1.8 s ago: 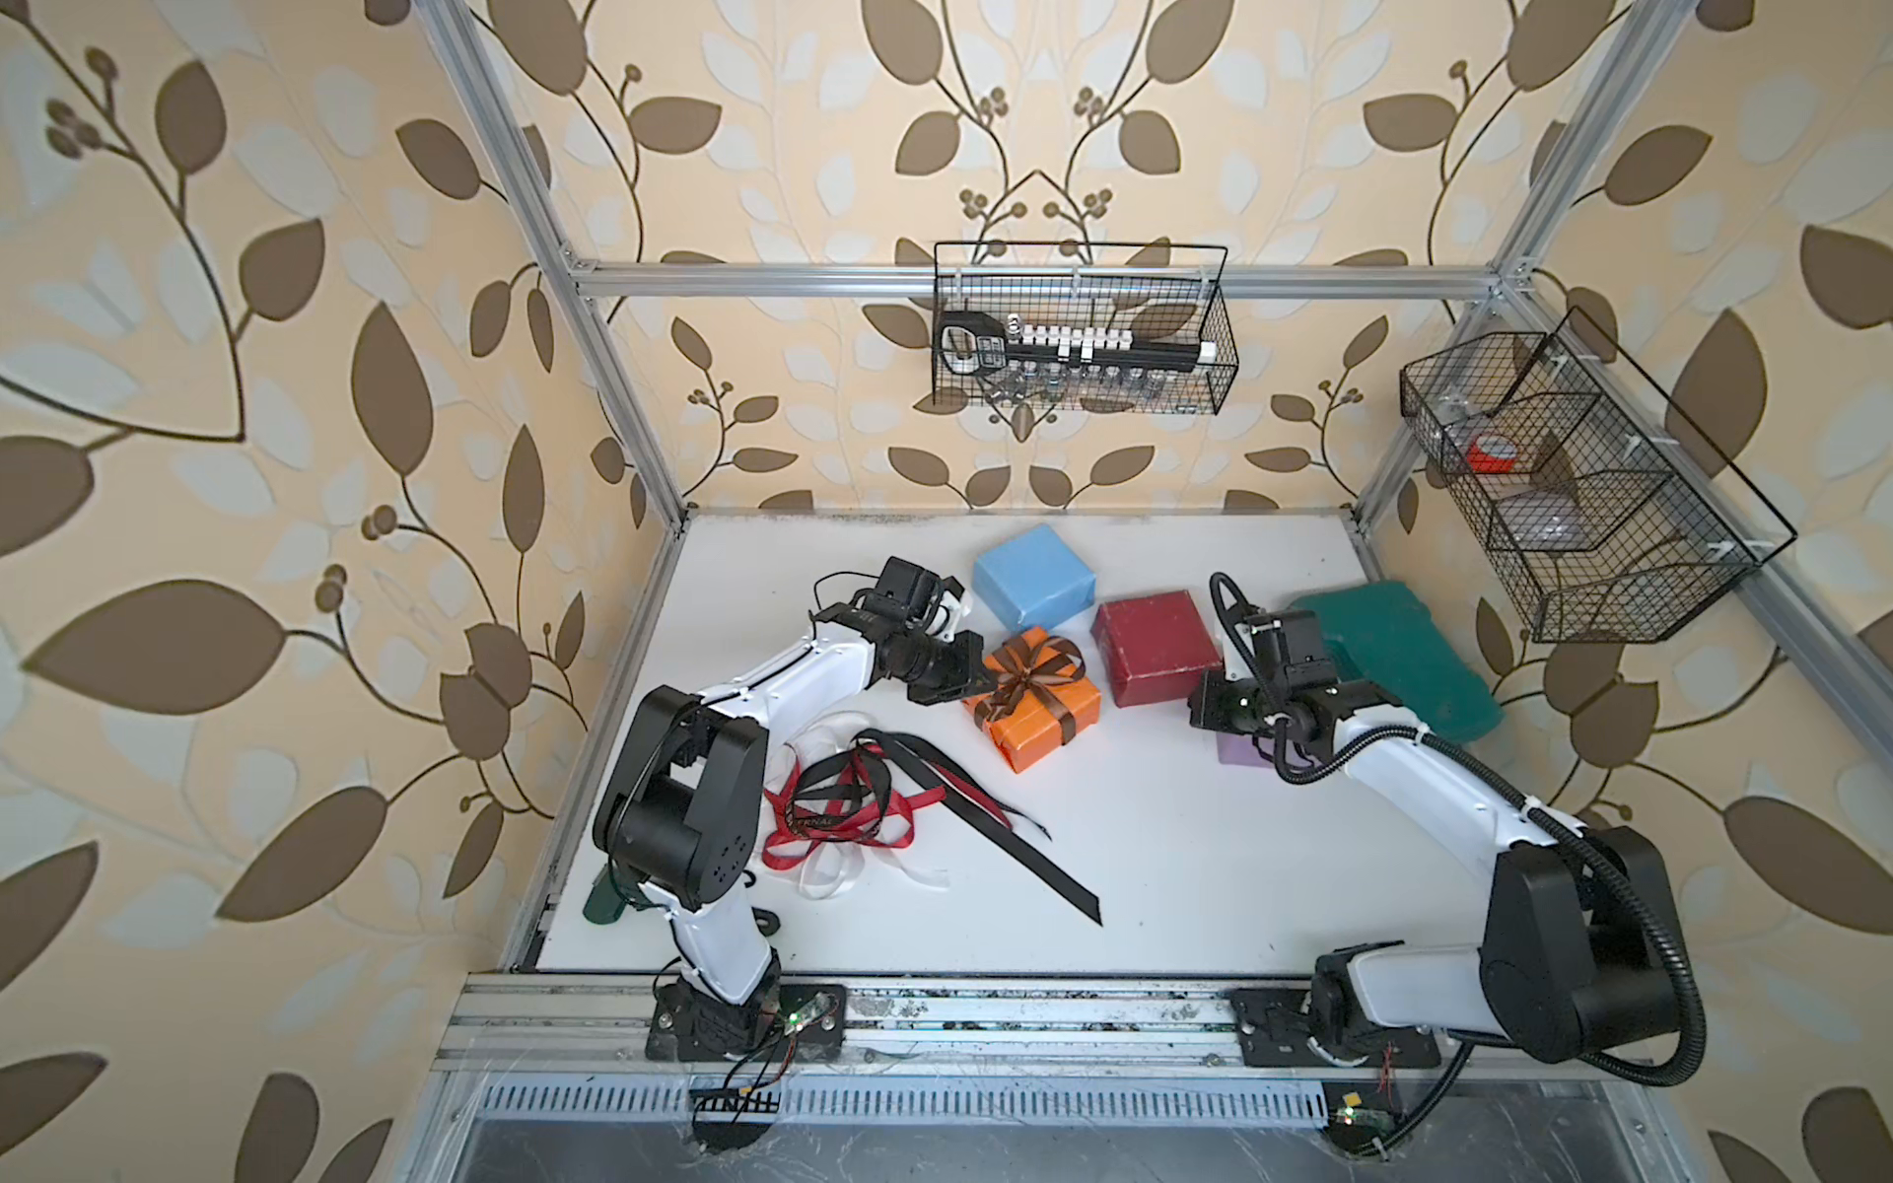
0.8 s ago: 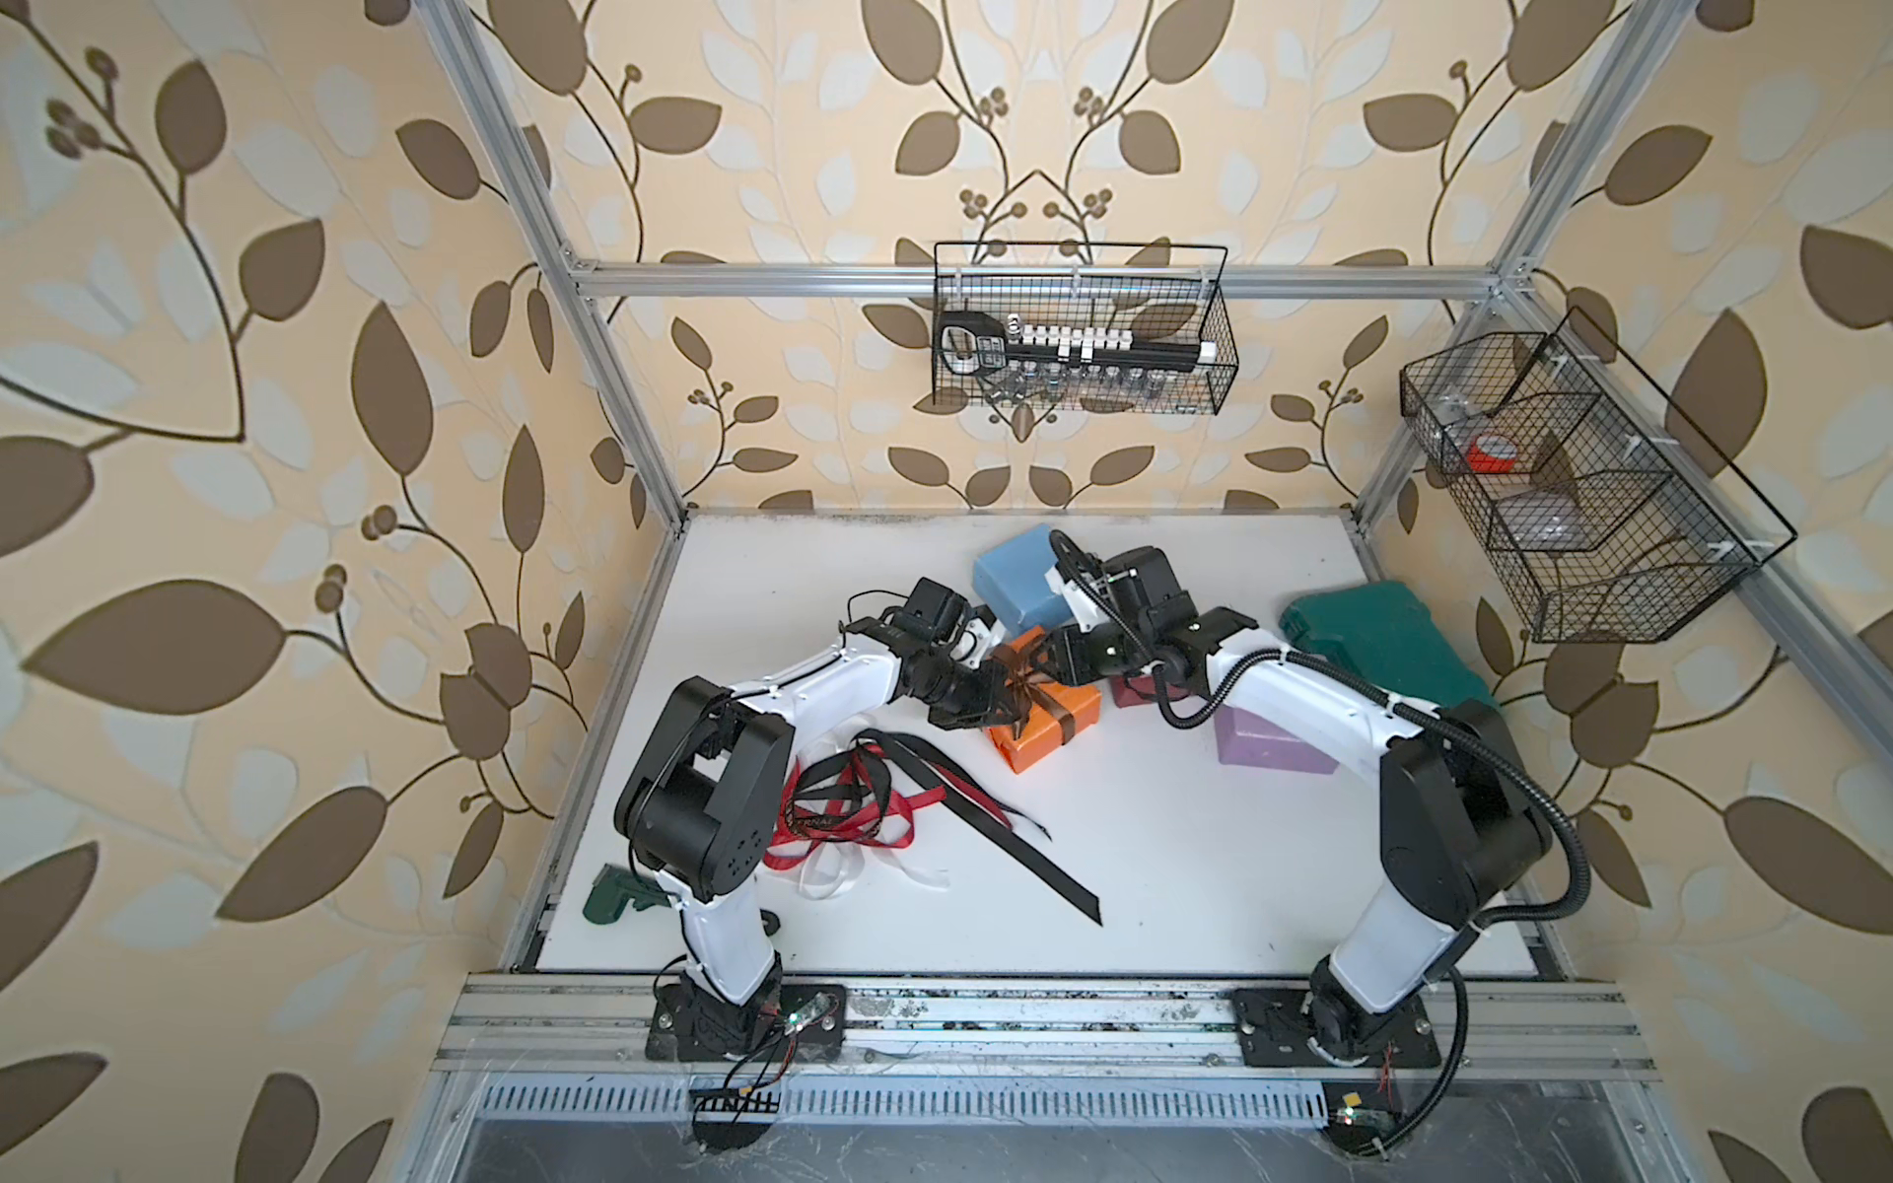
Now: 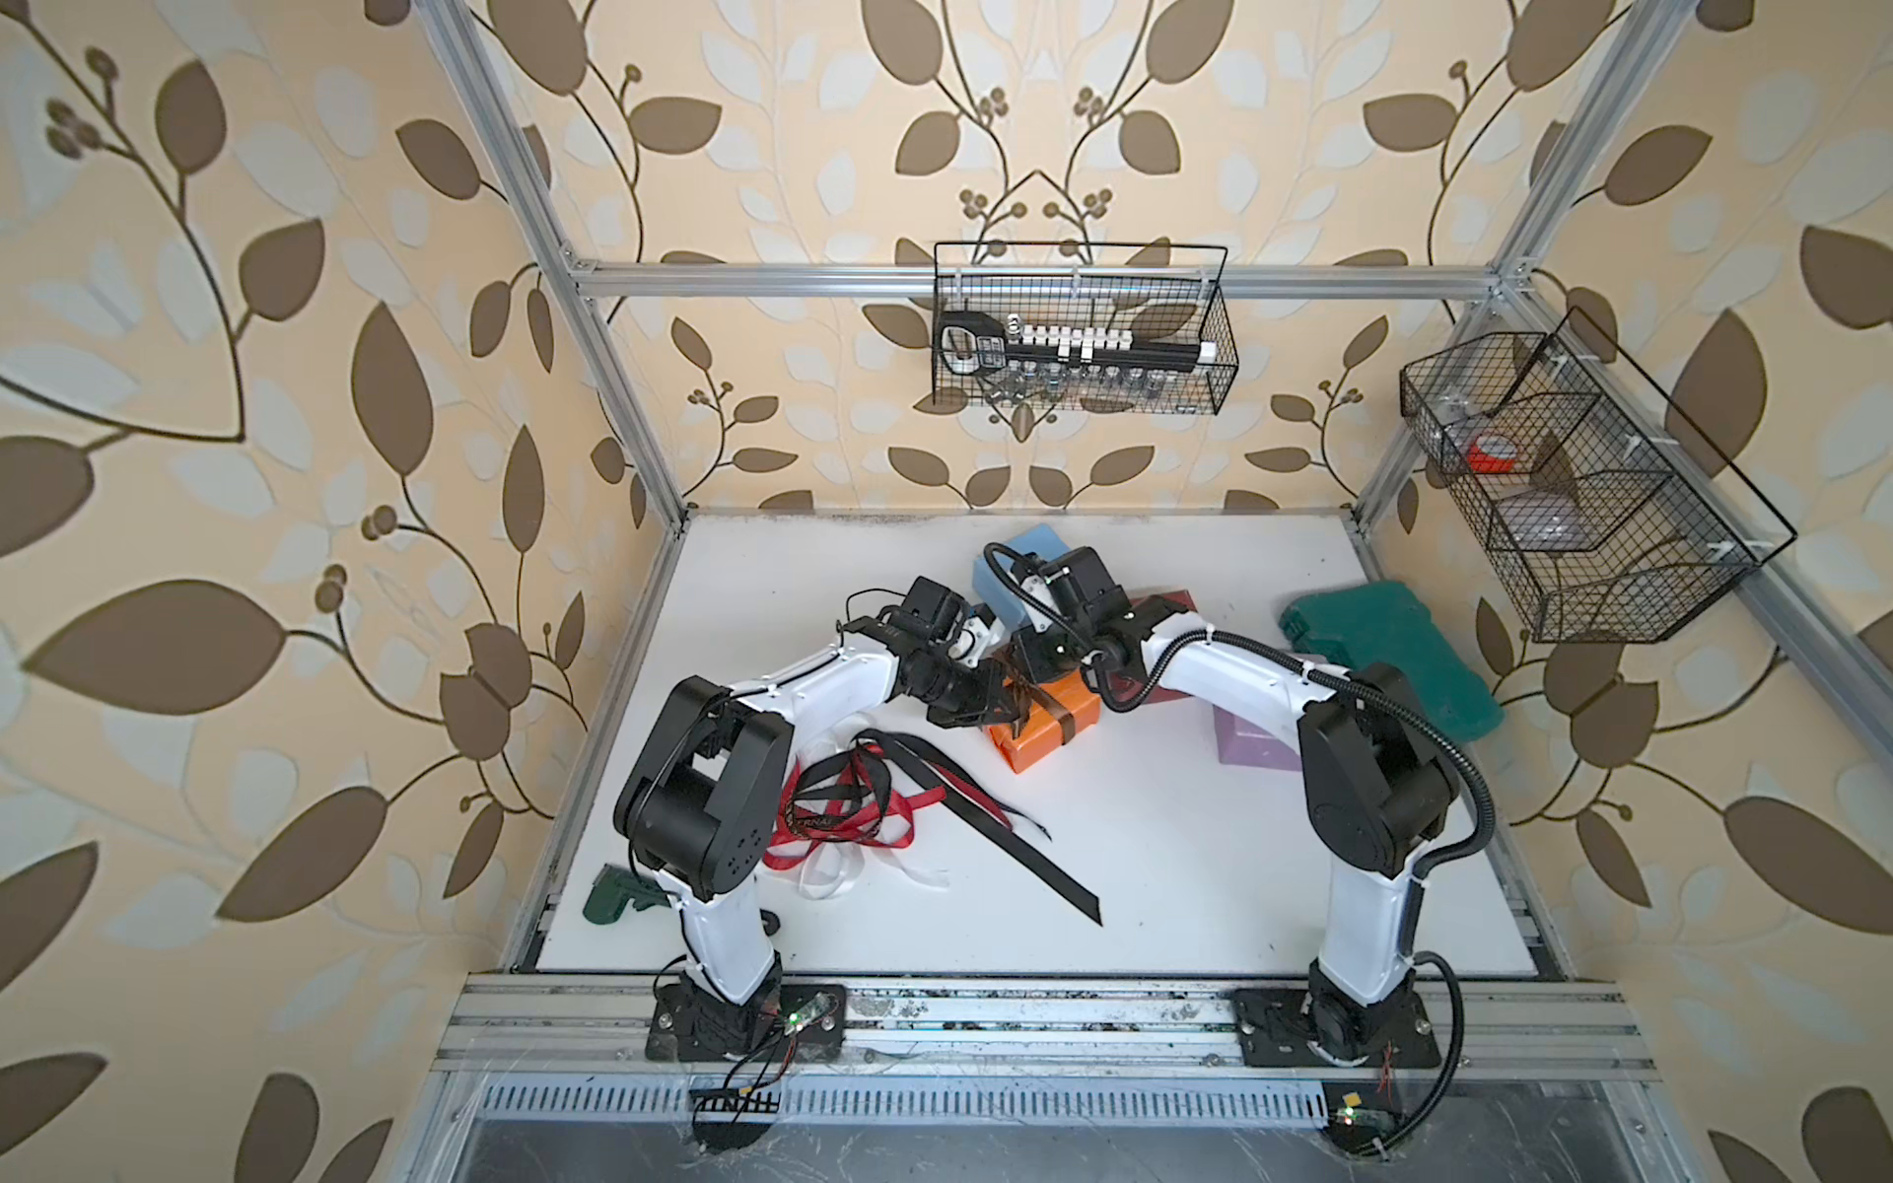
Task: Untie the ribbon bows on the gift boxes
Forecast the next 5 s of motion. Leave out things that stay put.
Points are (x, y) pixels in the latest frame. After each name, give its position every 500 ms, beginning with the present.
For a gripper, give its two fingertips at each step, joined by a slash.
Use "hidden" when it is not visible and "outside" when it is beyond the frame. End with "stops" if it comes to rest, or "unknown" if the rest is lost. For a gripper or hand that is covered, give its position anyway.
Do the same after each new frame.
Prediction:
robot's left gripper: (1016, 717)/(1017, 717) (1016, 717)/(1017, 717) (1016, 717)/(1018, 717) (1017, 717)/(1018, 717) (978, 697)/(979, 696) (916, 687)/(918, 687) (869, 684)/(871, 683) (858, 679)/(860, 678) (854, 697)/(908, 667) (982, 748)/(1036, 737) (992, 730)/(1043, 718)
robot's right gripper: (1008, 657)/(1029, 648) (1001, 664)/(1025, 654) (1023, 664)/(1033, 661) (1041, 662)/(1043, 662) (1110, 652)/(1112, 652) (1161, 648)/(1163, 649) (1205, 654)/(1207, 655) (1254, 653)/(1256, 654) (1195, 649)/(1238, 662) (1087, 700)/(1106, 702) (1068, 696)/(1084, 697)

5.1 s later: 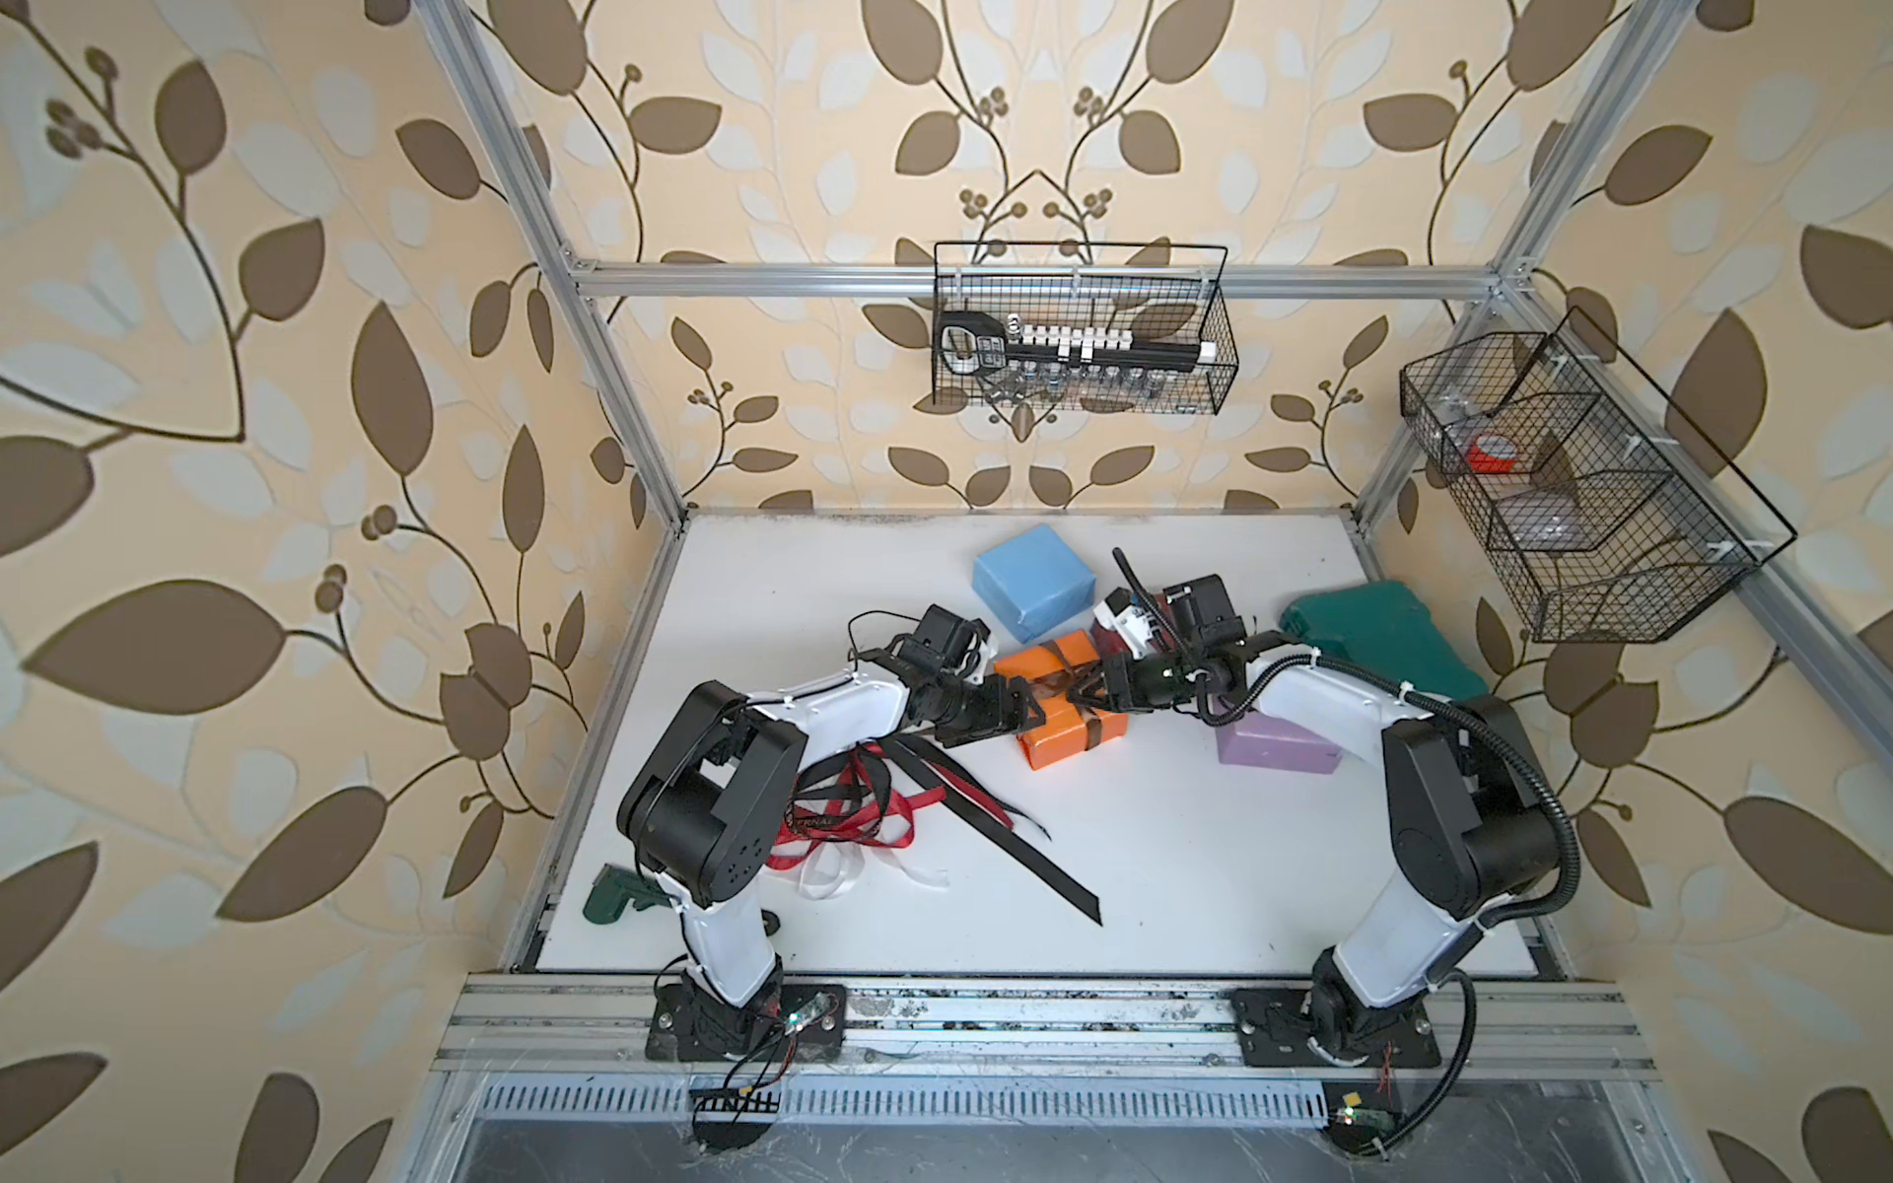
brown ribbon: (1068, 692) (1068, 692) (1070, 692) (1071, 722) (1071, 748) (1065, 750) (1061, 752) (1076, 756) stops
robot's left gripper: (993, 731)/(1043, 720) (997, 729)/(1045, 718) (999, 729)/(1046, 719) (1000, 730)/(1047, 719) (992, 731)/(1047, 719) (971, 658)/(1030, 645) (1005, 660)/(1048, 645) (1011, 709)/(1049, 692) (1002, 715)/(1045, 704) (989, 722)/(1029, 716) (999, 724)/(1032, 719)
robot's right gripper: (1068, 696)/(1083, 697) (1059, 690)/(1072, 691) (1051, 676)/(1054, 681) (1076, 618)/(1073, 620) (1096, 639)/(1096, 638) (1094, 649)/(1130, 665) (1097, 701)/(1126, 726) (1090, 689)/(1113, 716) (1106, 668)/(1133, 687) (1065, 688)/(1078, 695) (1039, 693)/(1050, 700)

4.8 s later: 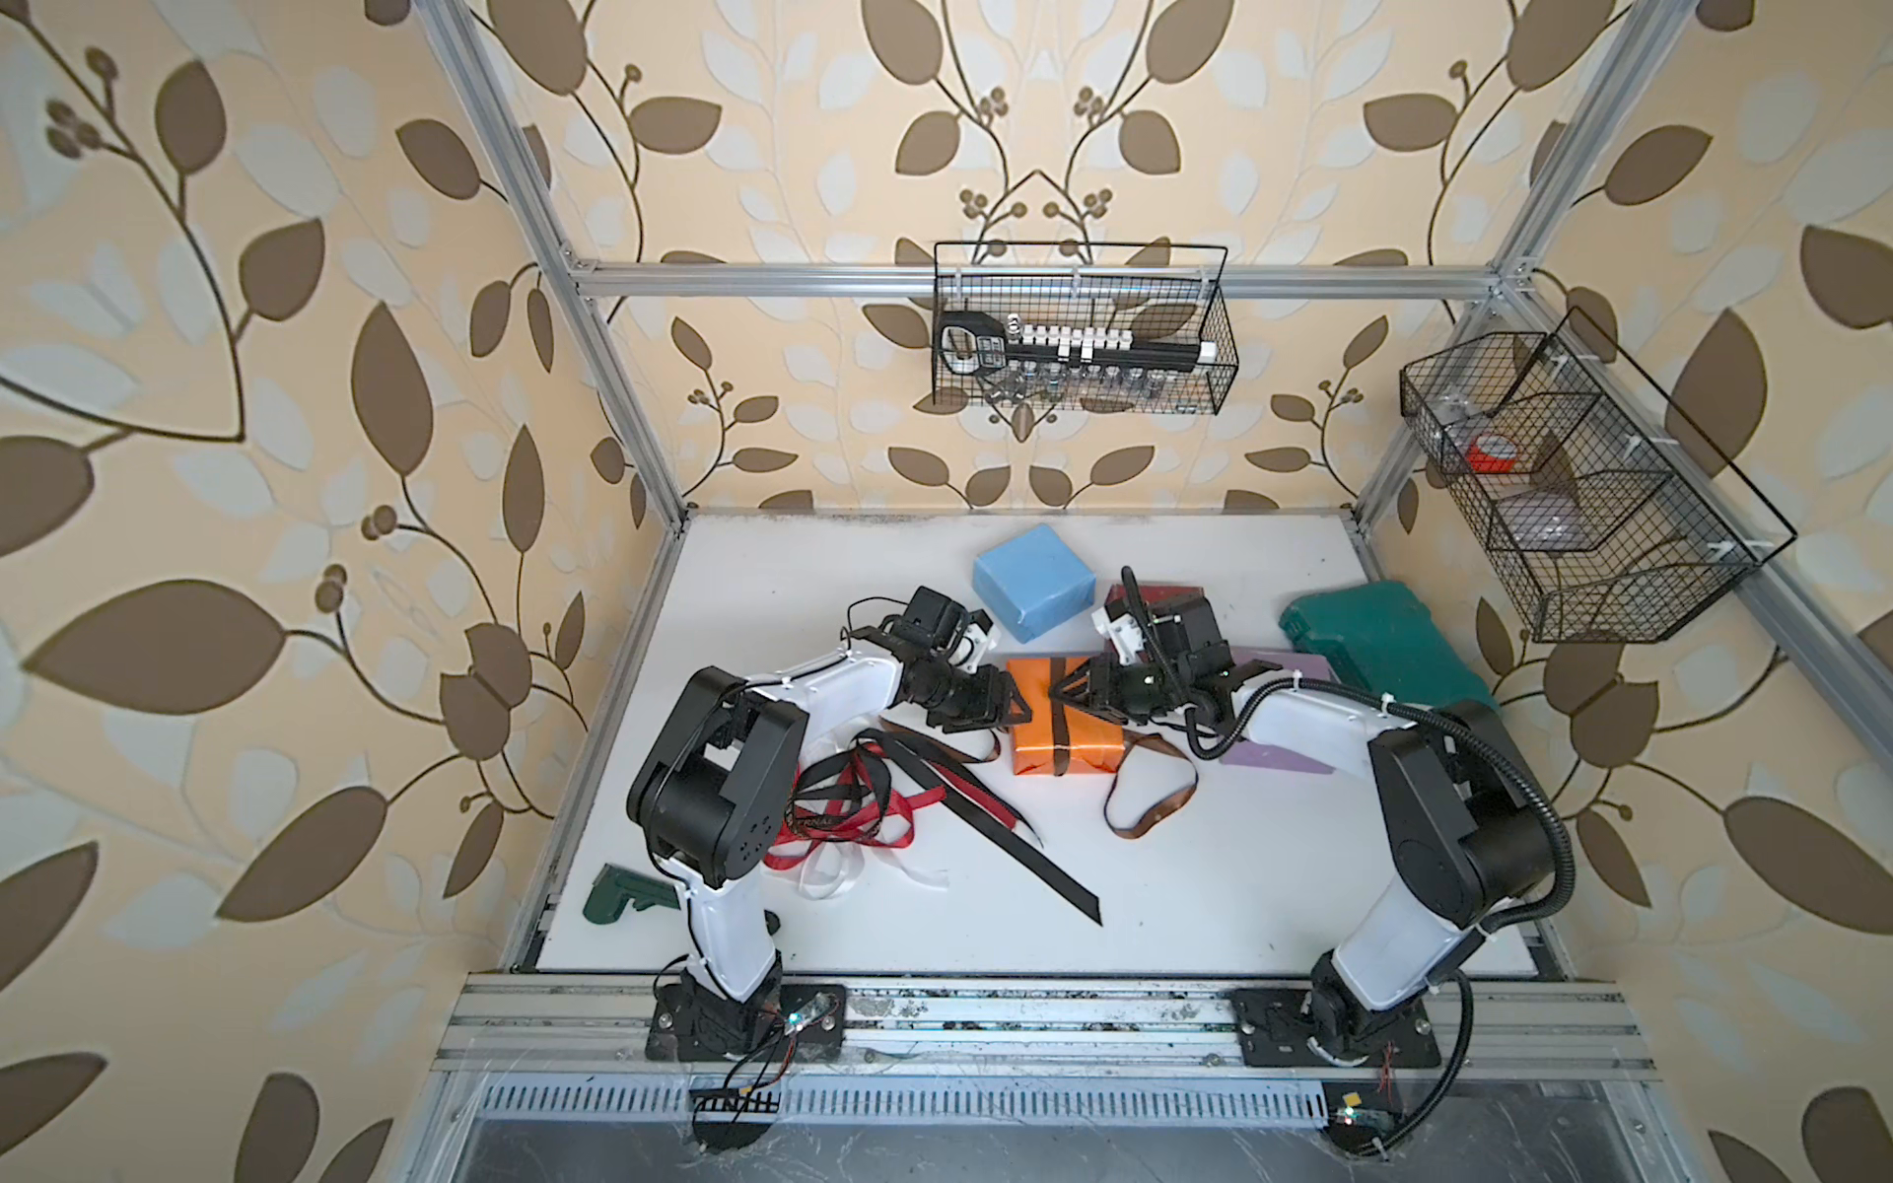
brown ribbon: (1088, 757) (1088, 757) (1088, 754) (1068, 728) (1074, 692) (1079, 657) (1098, 616) (1137, 565) (1176, 514) (1180, 547) (1154, 600)
robot's left gripper: (997, 724)/(1031, 719) (999, 724)/(1032, 719) (998, 723)/(1032, 718) (996, 722)/(1030, 717) (995, 723)/(1030, 717) (999, 718)/(1035, 713) (1000, 724)/(1035, 718) (1000, 723)/(1036, 717) (1005, 724)/(1041, 719) (988, 712)/(1047, 708) (1044, 584)/(1100, 602)
robot's right gripper: (1050, 694)/(1063, 700) (1033, 694)/(1039, 701) (1041, 686)/(1042, 688) (1072, 619)/(1072, 620) (1084, 574)/(1084, 575) (1095, 532)/(1095, 533) (1139, 442)/(1139, 443) (1200, 309)/(1199, 309) (1250, 246)/(1249, 247) (1270, 327)/(1269, 327) (1201, 397)/(1201, 398)

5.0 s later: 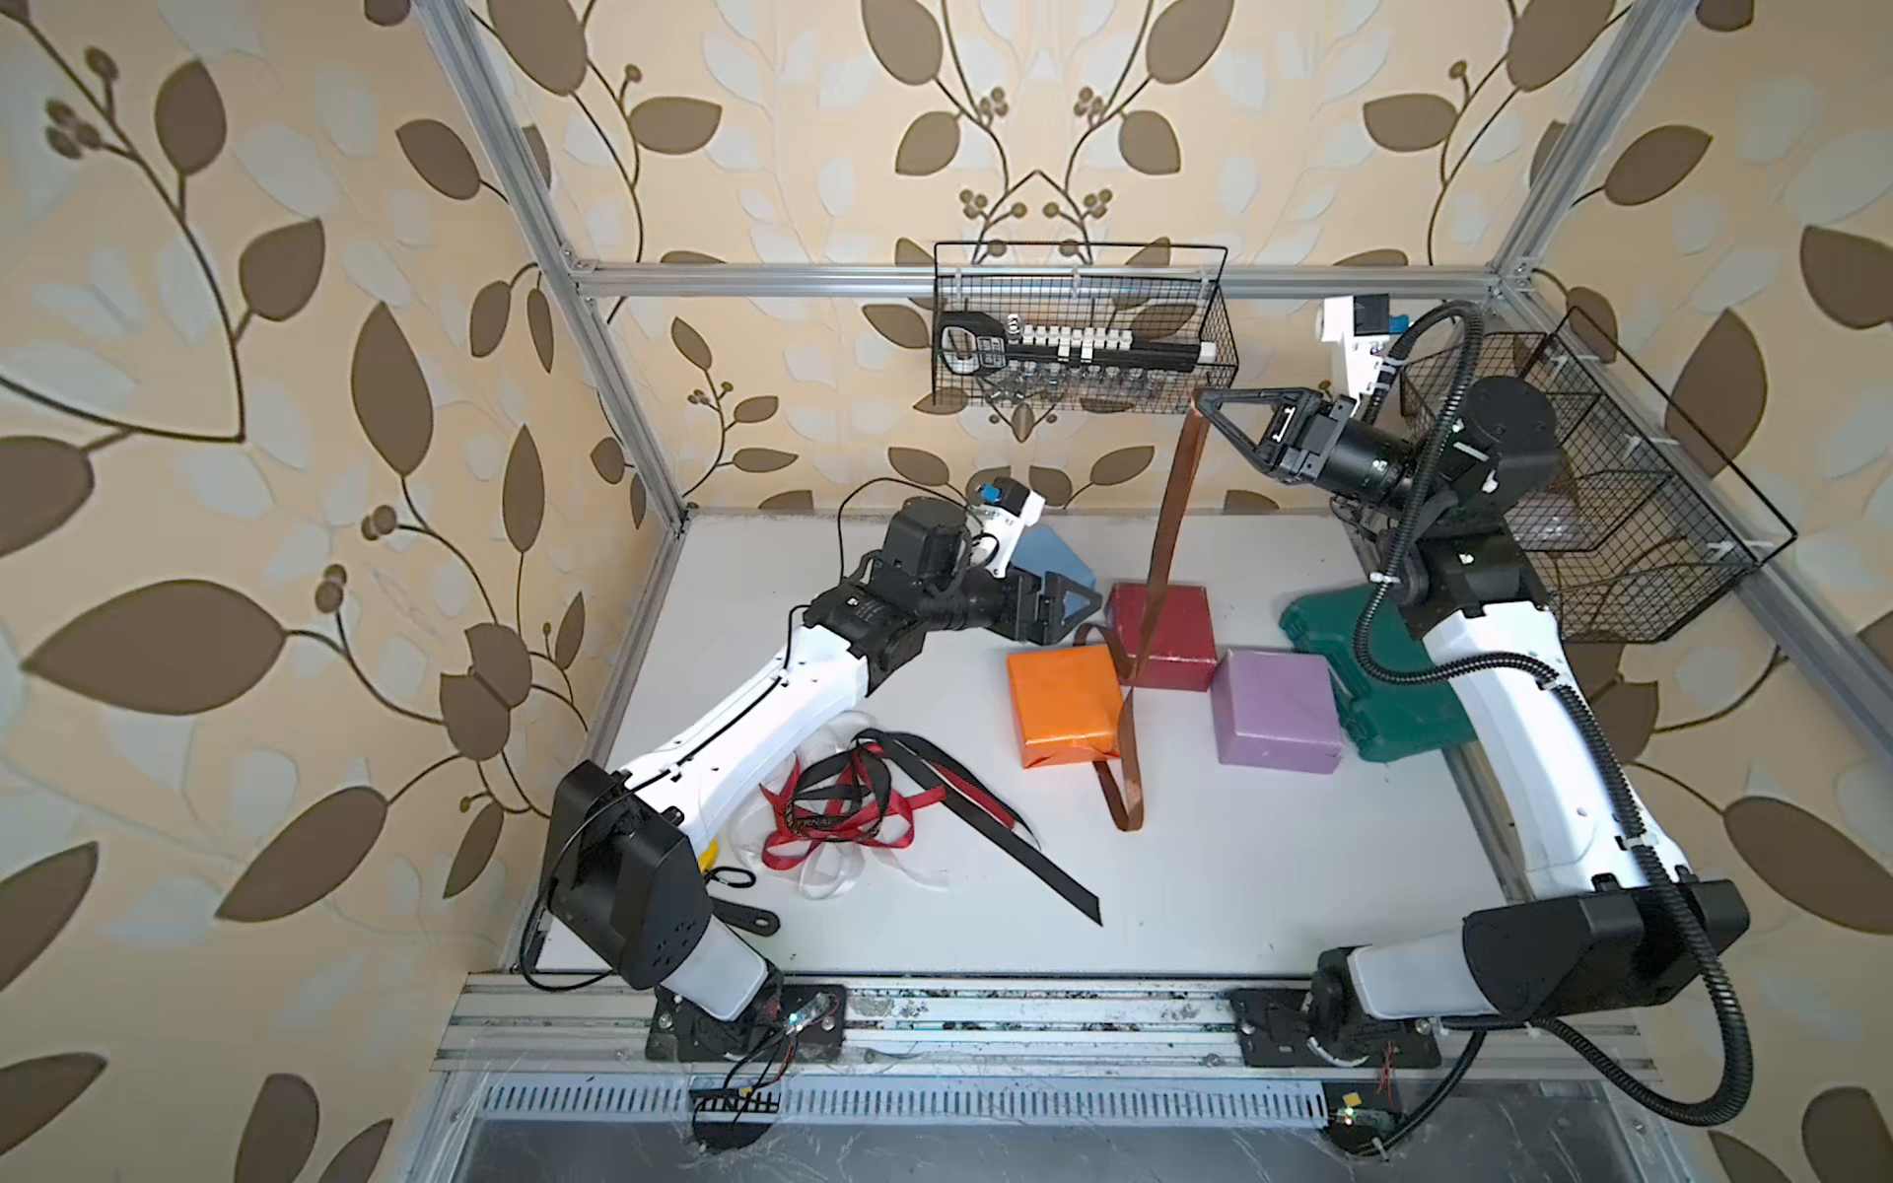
brown ribbon: (1154, 600) (1133, 606) (1124, 612) (1052, 592) (1012, 600) (979, 613) (946, 627) (852, 612) (775, 642) (796, 698) (808, 699)
robot's left gripper: (1044, 584)/(1100, 602) (1114, 513)/(1168, 549) (1166, 523)/(1169, 526) (1059, 554)/(1060, 556) (941, 519)/(943, 519) (933, 507)/(935, 507) (908, 507)/(909, 507) (750, 500)/(752, 499) (704, 487)/(706, 486) (789, 632)/(804, 621) (772, 679)/(833, 649)
robot's right gripper: (1201, 397)/(1201, 397) (1175, 410)/(1175, 410) (1203, 414)/(1203, 414) (1256, 439)/(1256, 440) (1187, 521)/(1187, 521) (1085, 636)/(1114, 645) (1071, 711)/(1117, 722) (1073, 696)/(1120, 708) (1096, 681)/(1143, 697) (1099, 682)/(1147, 697) (1133, 663)/(1191, 673)

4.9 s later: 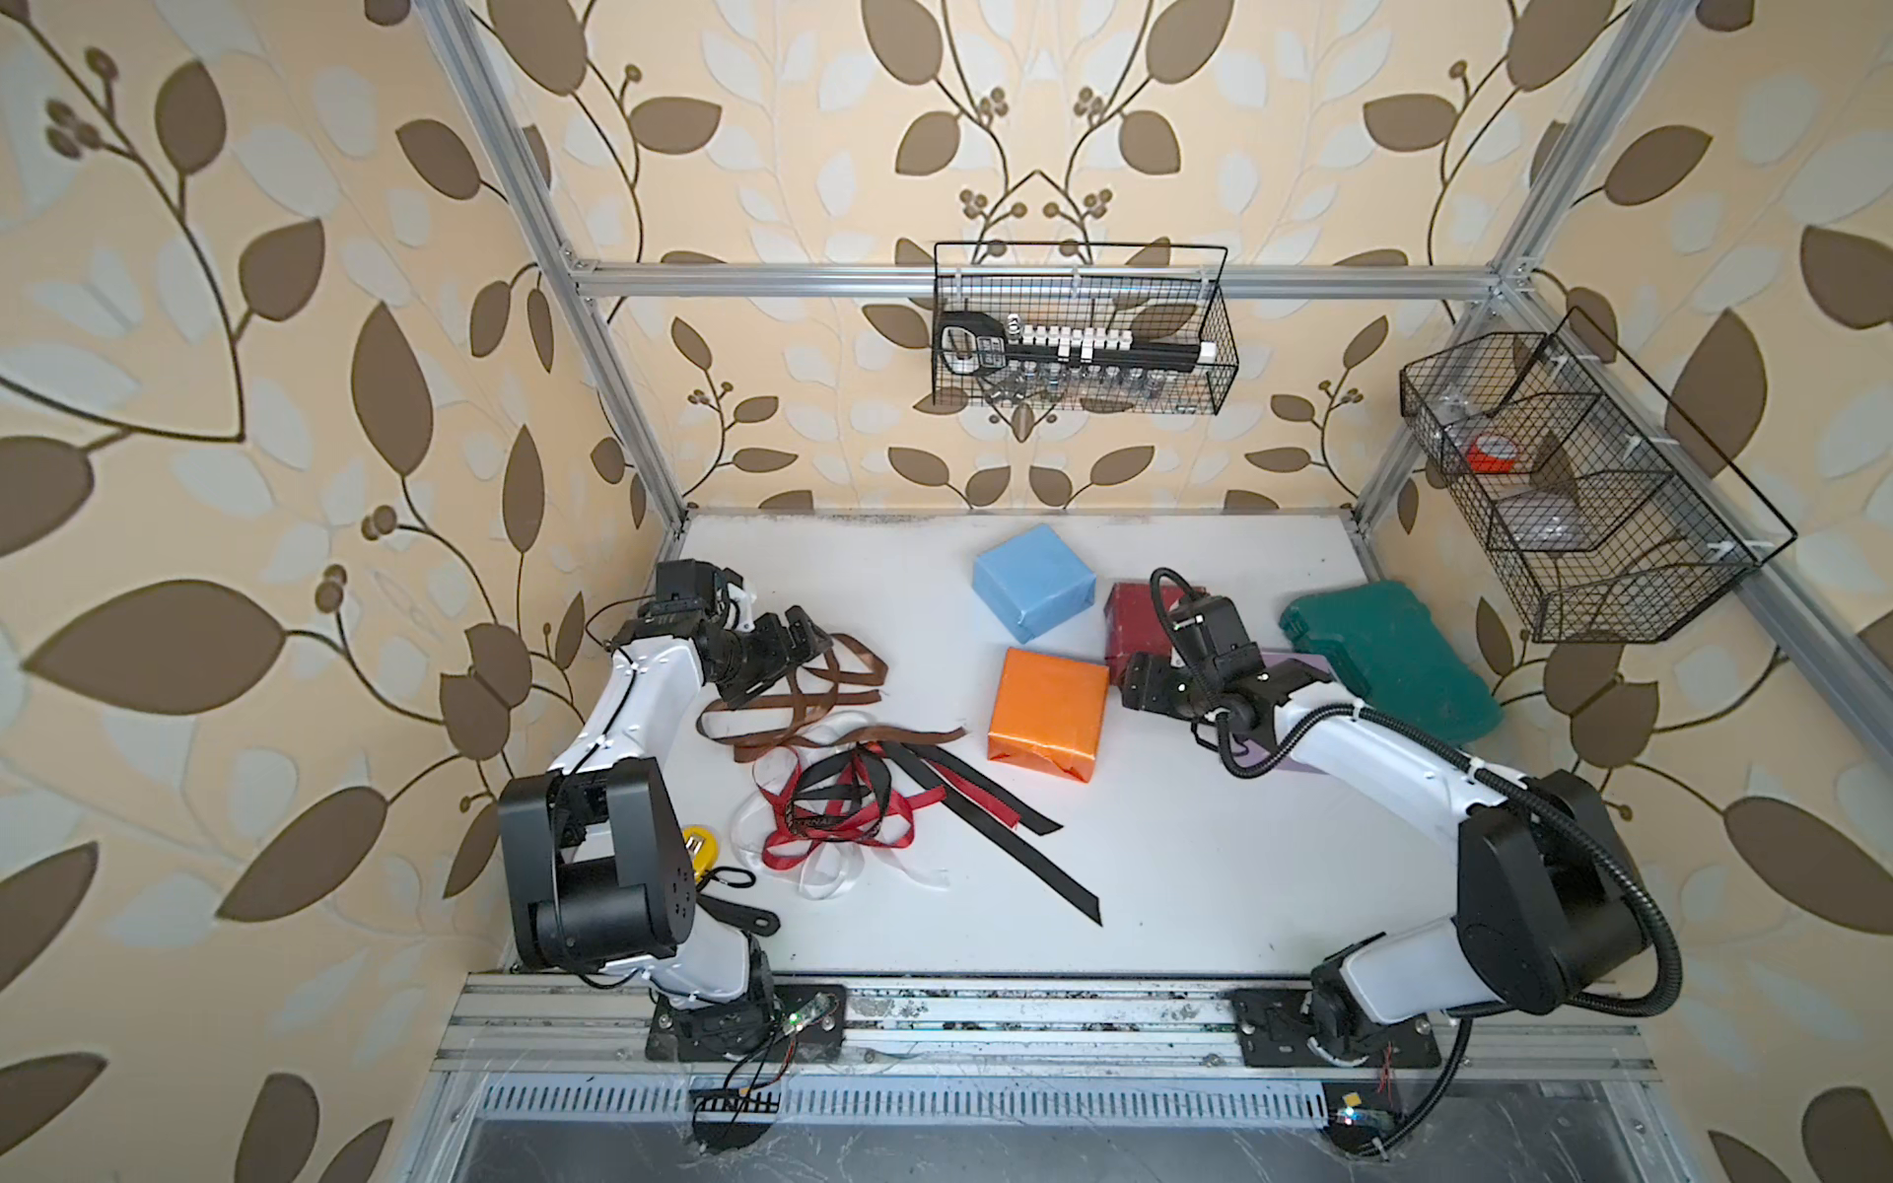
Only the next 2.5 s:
robot's left gripper: (776, 679)/(831, 642) (780, 704)/(846, 684) (760, 707)/(829, 697) stops
robot's right gripper: (1123, 680)/(1178, 693) (1188, 659)/(1254, 666) (1262, 675)/(1333, 688) (1256, 673)/(1332, 687) (1243, 670)/(1318, 680) (1243, 670)/(1317, 679)

